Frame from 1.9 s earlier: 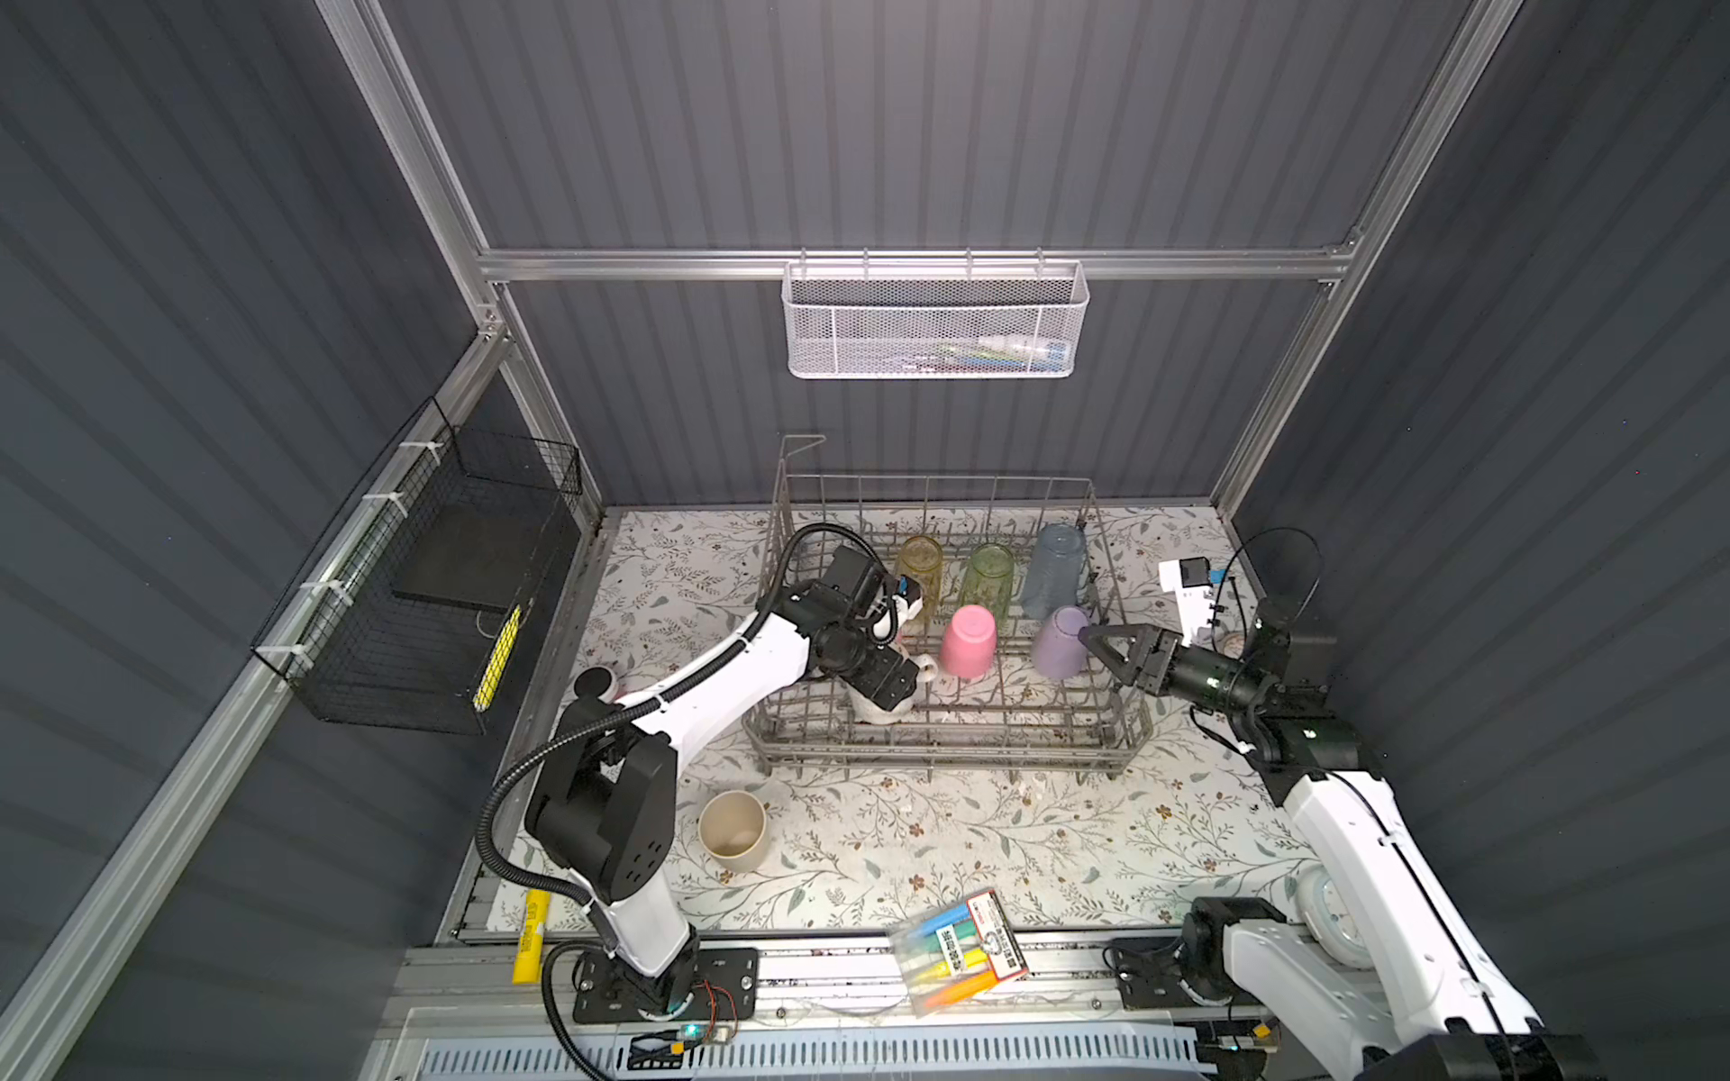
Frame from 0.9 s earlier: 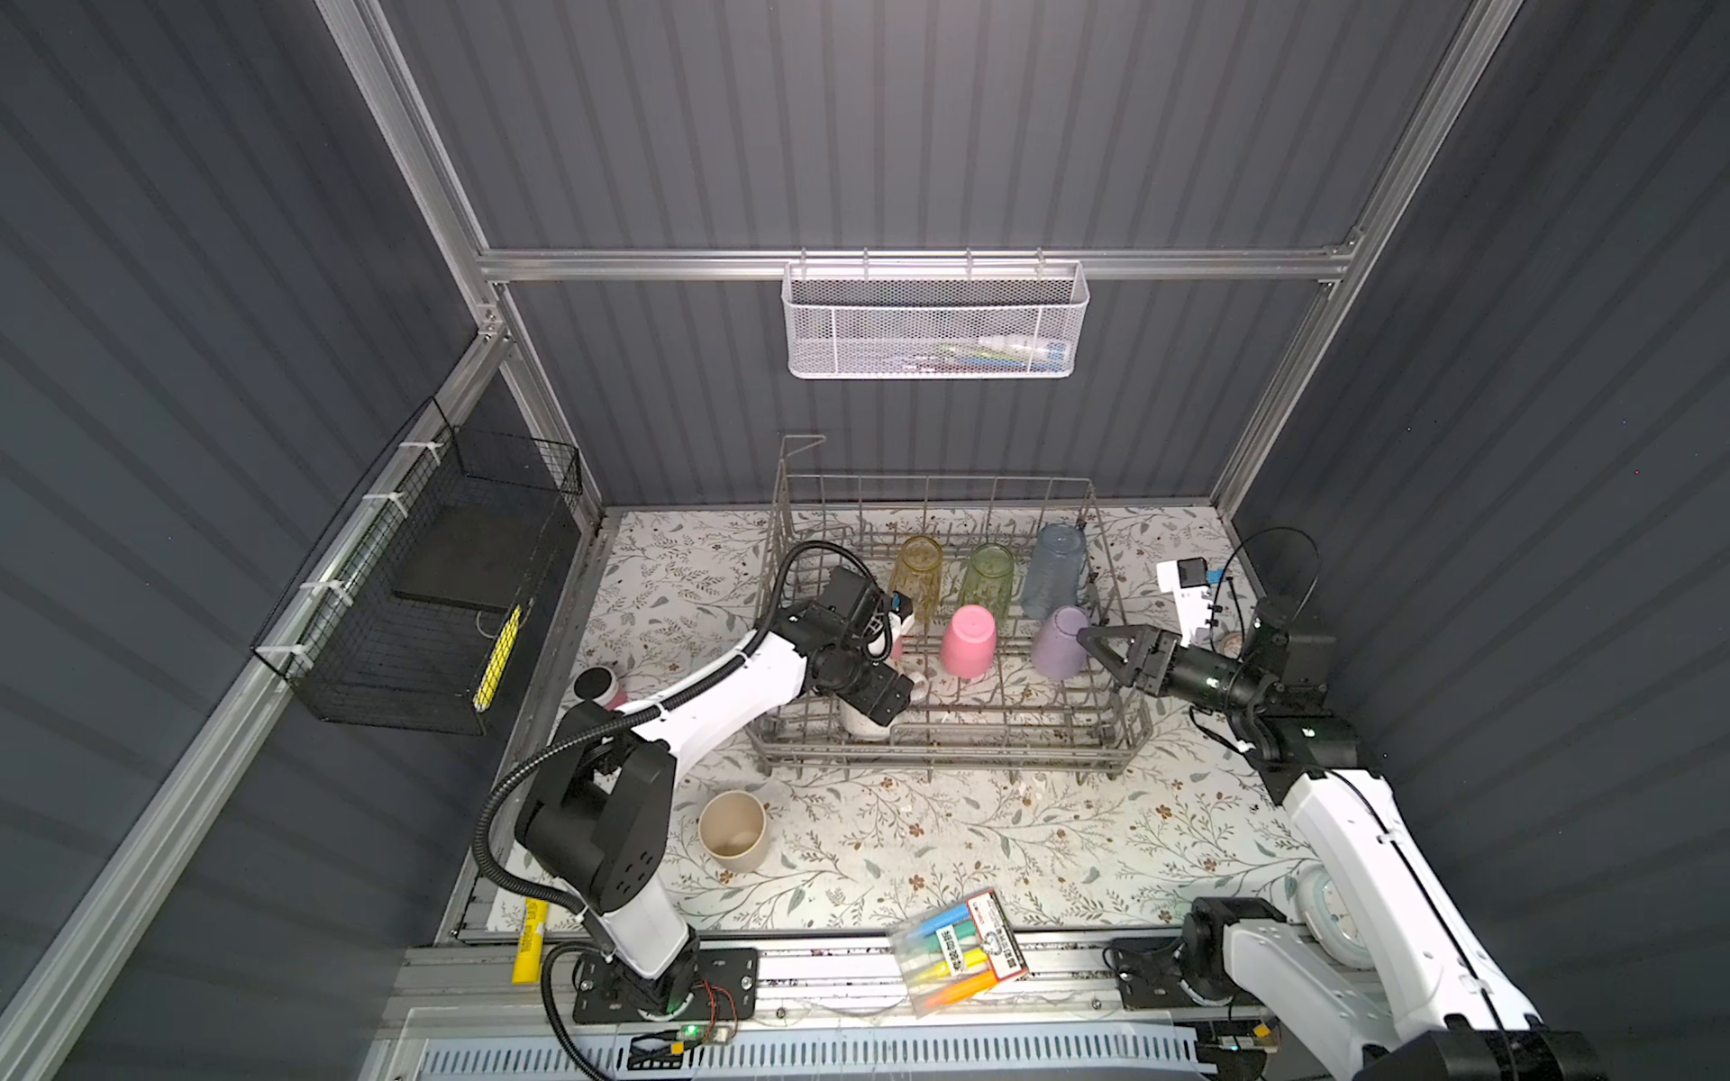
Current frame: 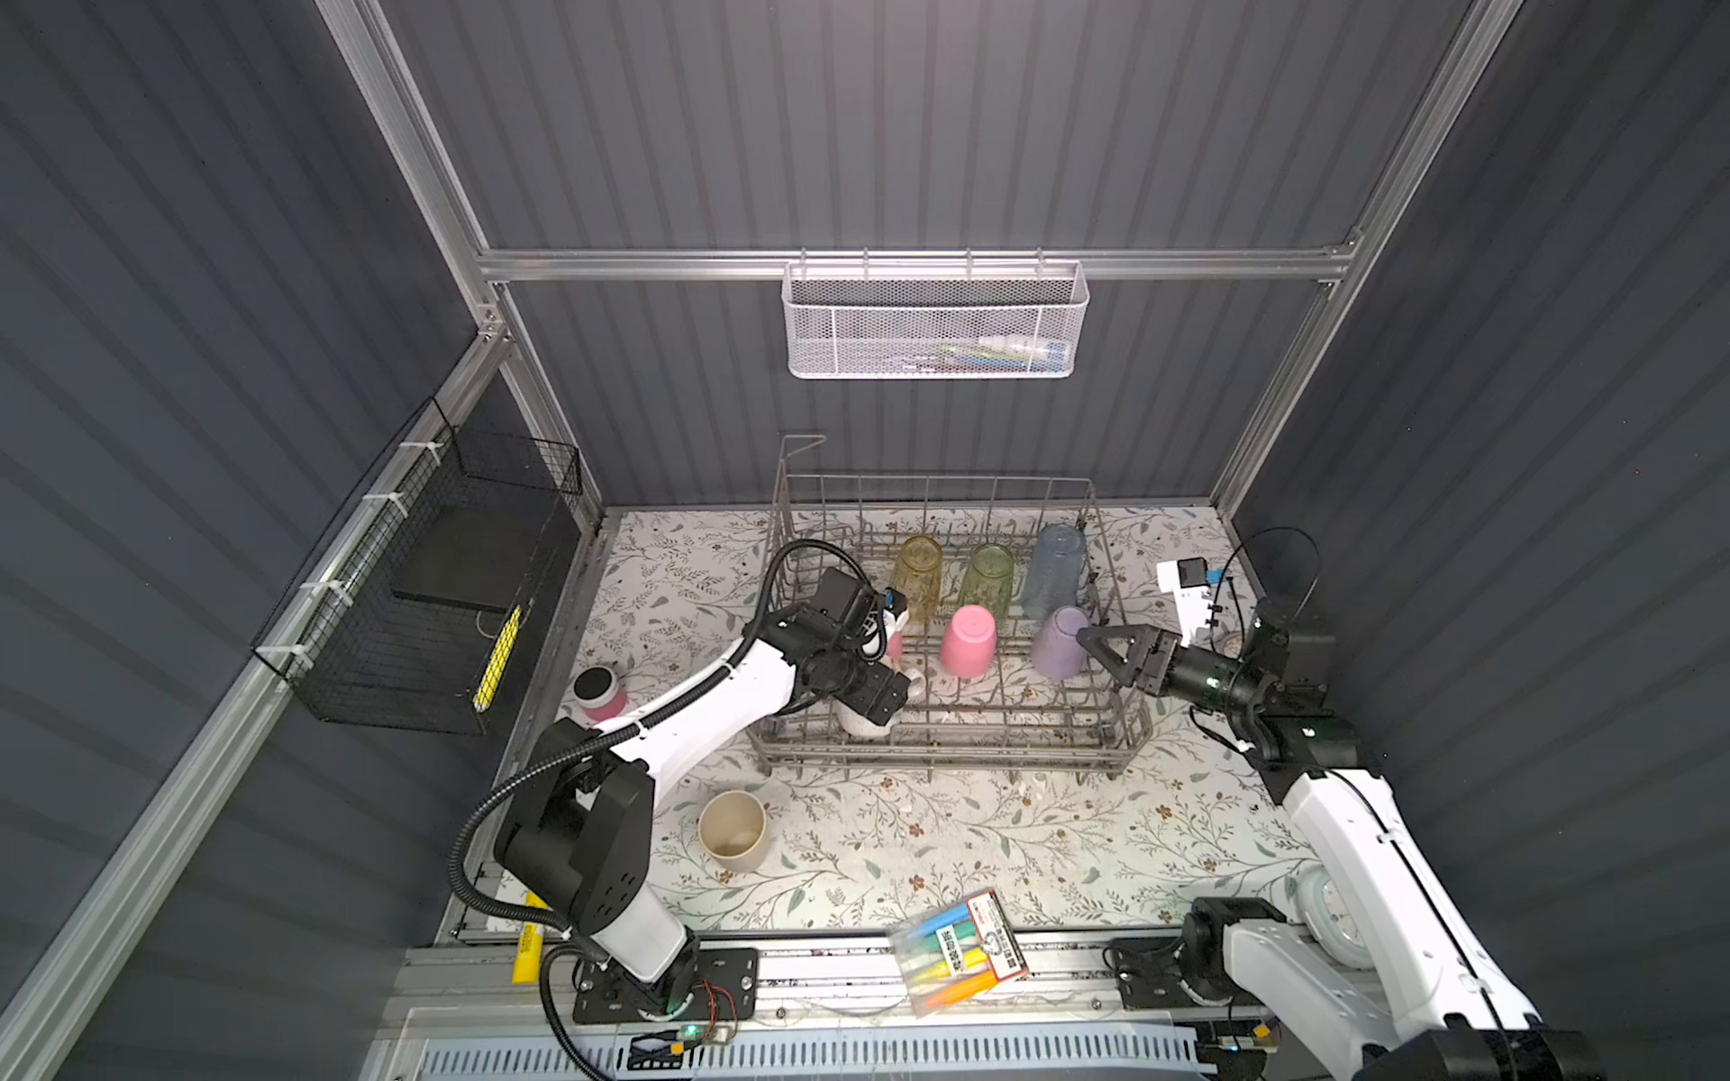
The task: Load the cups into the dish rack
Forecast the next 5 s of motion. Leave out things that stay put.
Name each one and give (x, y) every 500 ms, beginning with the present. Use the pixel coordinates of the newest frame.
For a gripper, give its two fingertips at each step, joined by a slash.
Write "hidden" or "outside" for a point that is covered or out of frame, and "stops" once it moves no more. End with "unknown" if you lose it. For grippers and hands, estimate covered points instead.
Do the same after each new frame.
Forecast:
robot's left gripper: (856, 663)/(904, 696) (859, 665)/(907, 696) (859, 661)/(911, 695) (857, 656)/(910, 691) (845, 628)/(903, 664) (798, 588)/(870, 618) (758, 580)/(830, 594) (731, 573)/(802, 575) (699, 578)/(766, 569) stops
robot's right gripper: (1079, 634)/(1093, 635) (1078, 634)/(1092, 635) (1078, 634)/(1092, 635) (1077, 634)/(1093, 635) (1077, 635)/(1092, 636) (1012, 669)/(1027, 651) (882, 764)/(891, 717) (783, 851)/(781, 804) (751, 878)/(746, 845) (746, 869)/(742, 842) (739, 863)/(734, 839)

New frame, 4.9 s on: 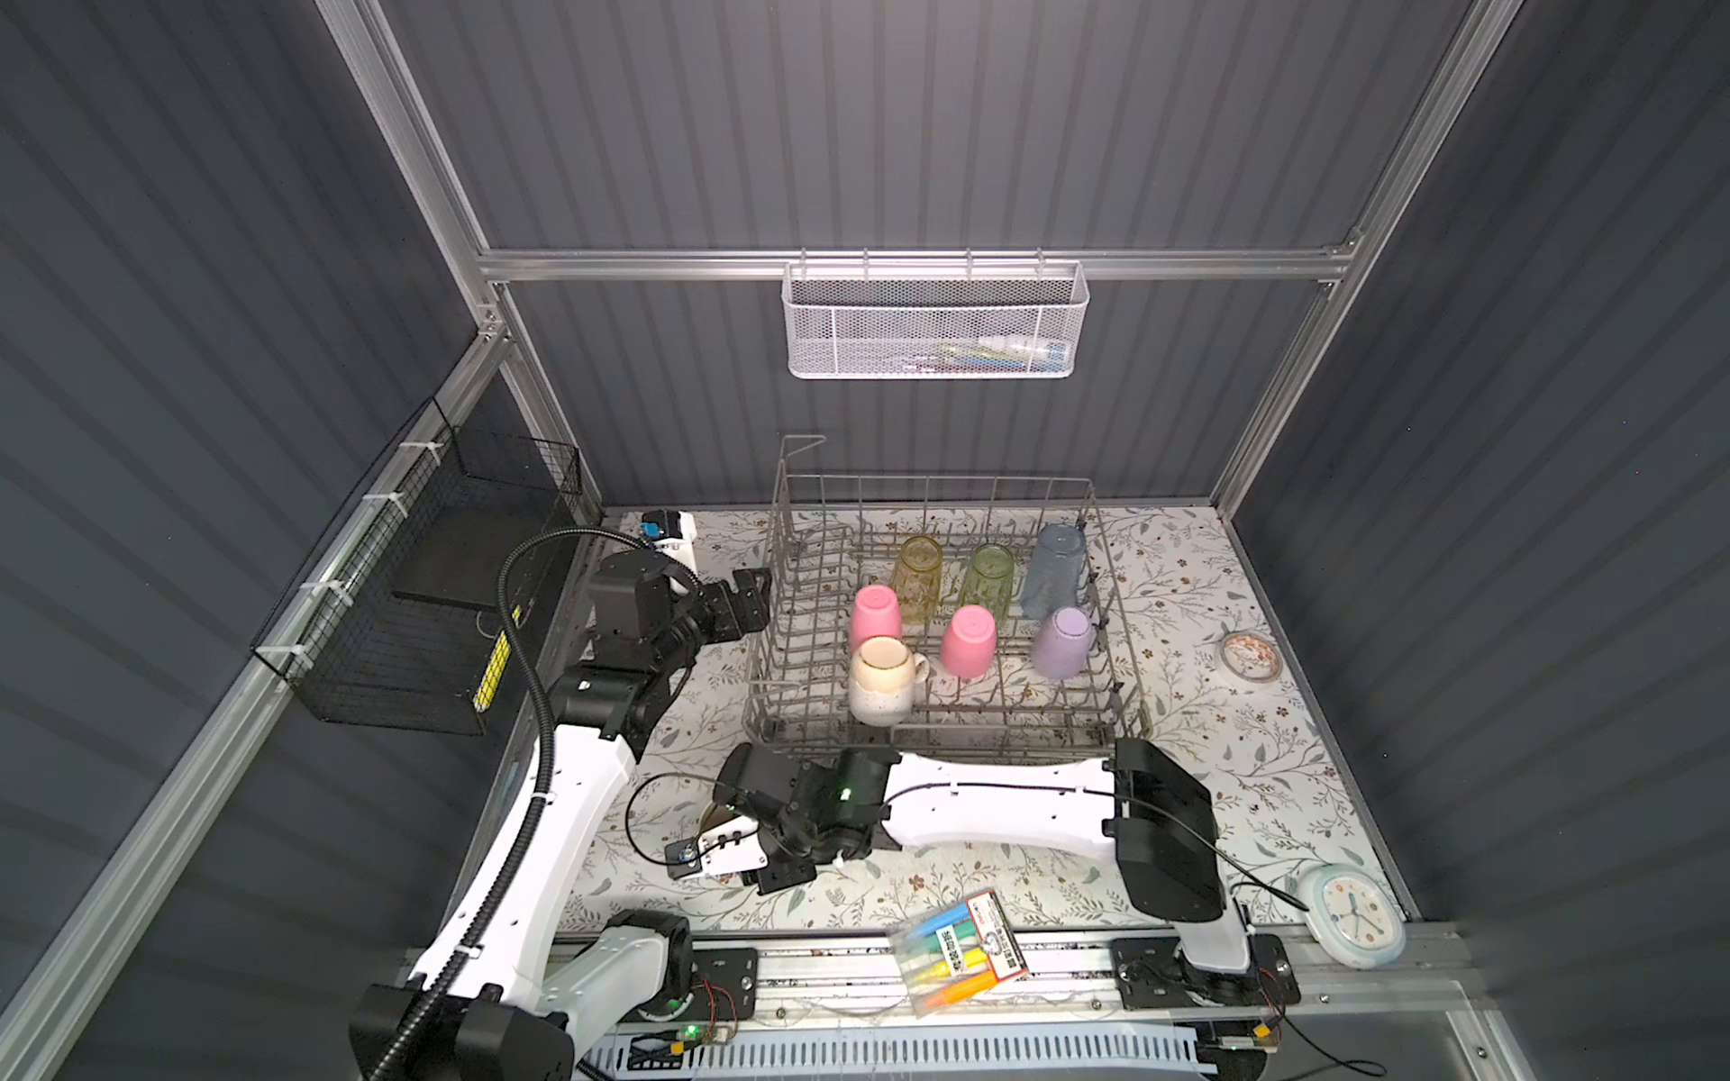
beige cup: (732, 827) (732, 827) (738, 821) (753, 786) (810, 704) (876, 649) (894, 620) stops
robot's left gripper: (700, 585)/(763, 574) (704, 584)/(766, 573) (703, 582)/(764, 571) (713, 580)/(772, 571) (742, 571)/(796, 574) (787, 569)/(824, 589) (851, 592)/(874, 625) (868, 601)/(886, 632) stops
robot's right gripper: (739, 864)/(735, 839) (738, 862)/(735, 849) (742, 860)/(742, 858) (752, 818)/(752, 815) (833, 720)/(833, 718) (908, 663)/(908, 662) (928, 628)/(927, 627) (930, 625)/(930, 624) (924, 627)/(923, 627) (925, 626)/(924, 625) (951, 629)/(941, 617)

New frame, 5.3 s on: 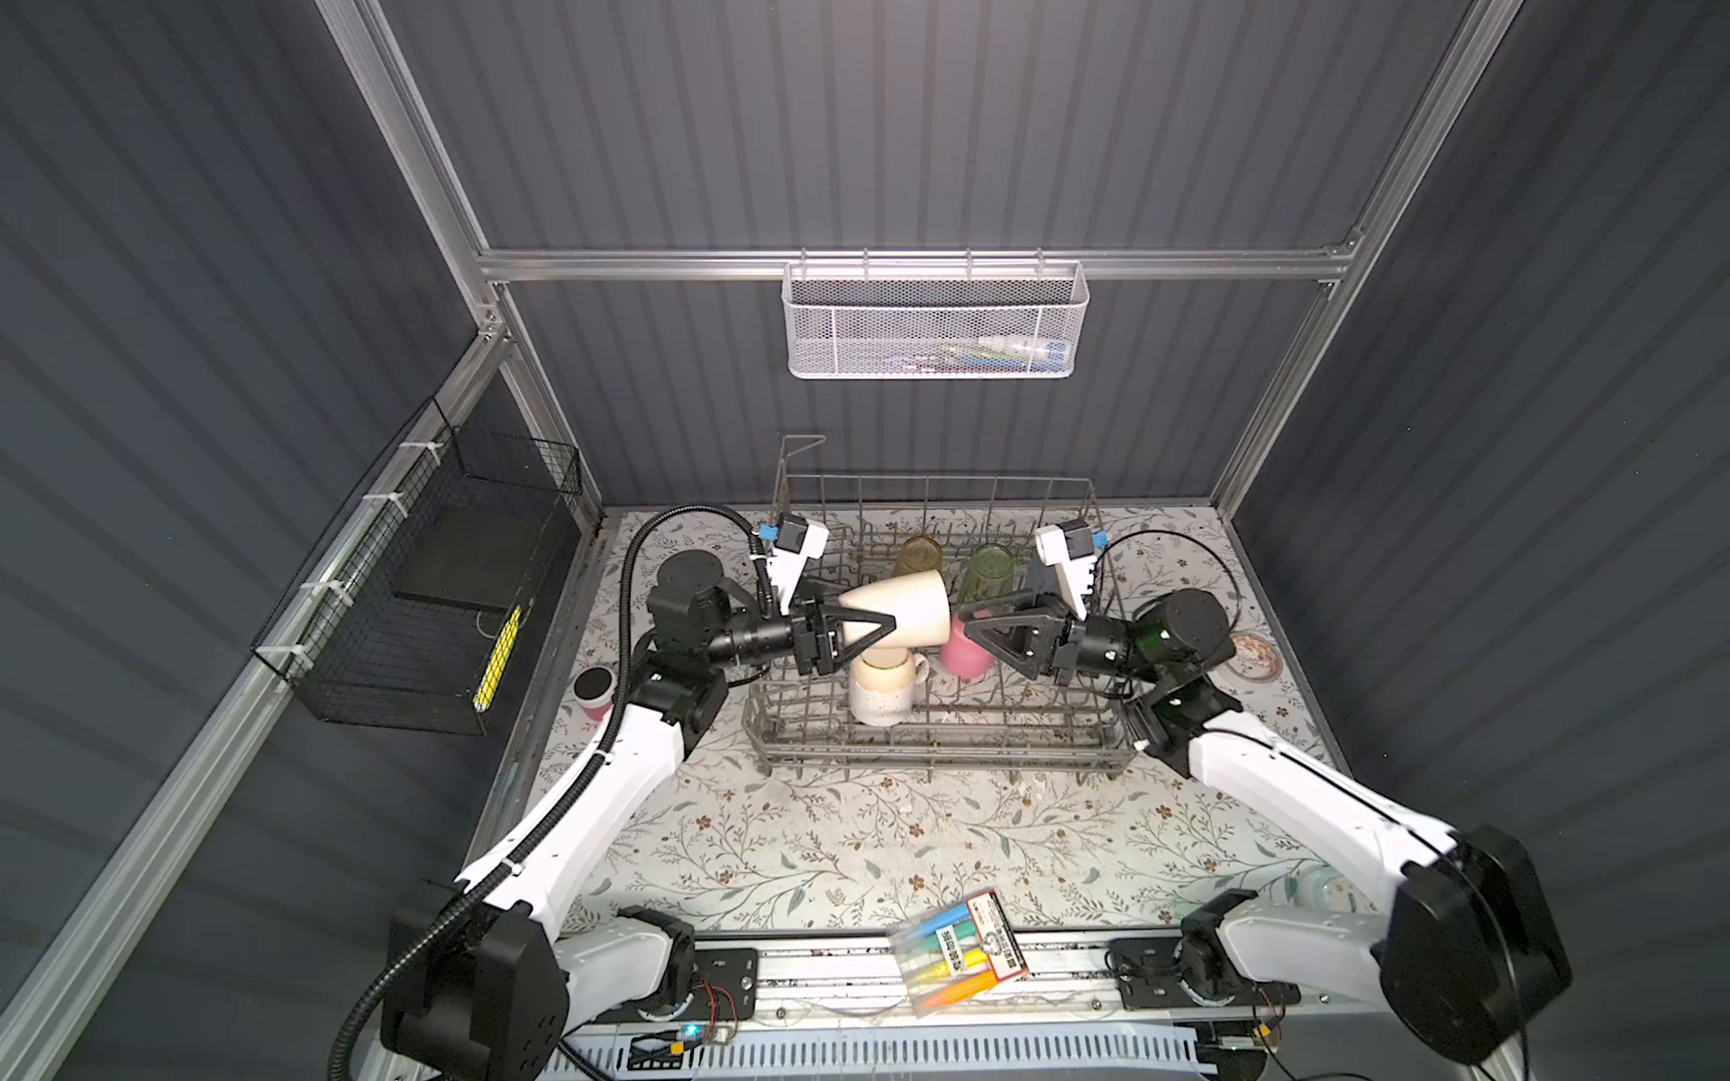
beige cup: (895, 611) (909, 600) (937, 606) (957, 633) (965, 652) (970, 674) stops
robot's left gripper: (877, 597)/(892, 622) (886, 586)/(909, 608) (908, 583)/(940, 608) (927, 610)/(962, 638) (940, 623)/(972, 654) (946, 643)/(976, 677) (952, 645)/(982, 679) (958, 652)/(987, 687) (962, 656)/(990, 693) (964, 660)/(990, 698) (952, 670)/(981, 712)
robot's right gripper: (966, 634)/(961, 617) (1058, 613)/(1085, 603) (1141, 615)/(1179, 619) (1152, 623)/(1191, 631) (1157, 631)/(1195, 639) stops

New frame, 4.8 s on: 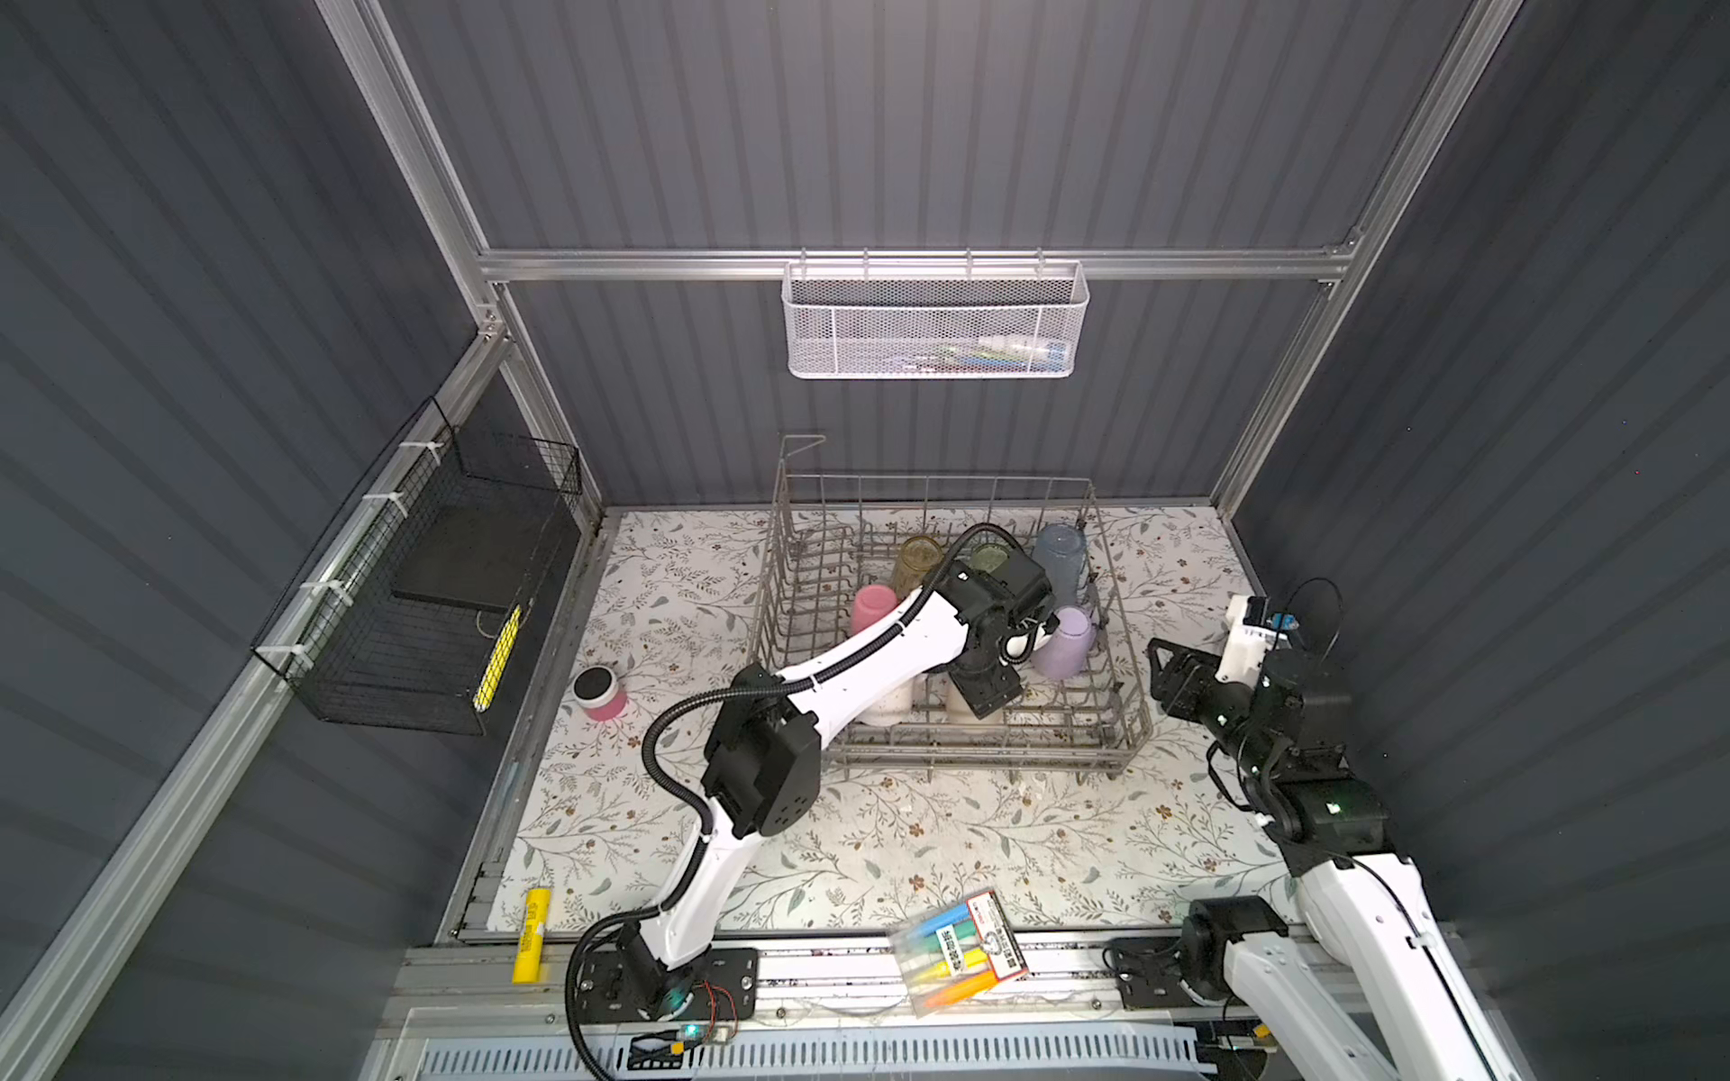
robot's left gripper: (963, 662)/(990, 702) (940, 667)/(978, 722) (945, 614)/(990, 673) (839, 552)/(909, 598) (641, 571)/(729, 567) (593, 638)/(667, 615) (635, 668)/(700, 652) (656, 672)/(718, 659) stops
robot's right gripper: (1155, 639)/(1192, 649) (1155, 639)/(1193, 649) (1156, 638)/(1195, 649) (1163, 634)/(1206, 646) (1176, 611)/(1221, 626) (1189, 601)/(1240, 620) (1183, 614)/(1244, 635) (1177, 622)/(1250, 645) (1182, 623)/(1254, 647) (1168, 625)/(1236, 647) (1153, 629)/(1221, 645)

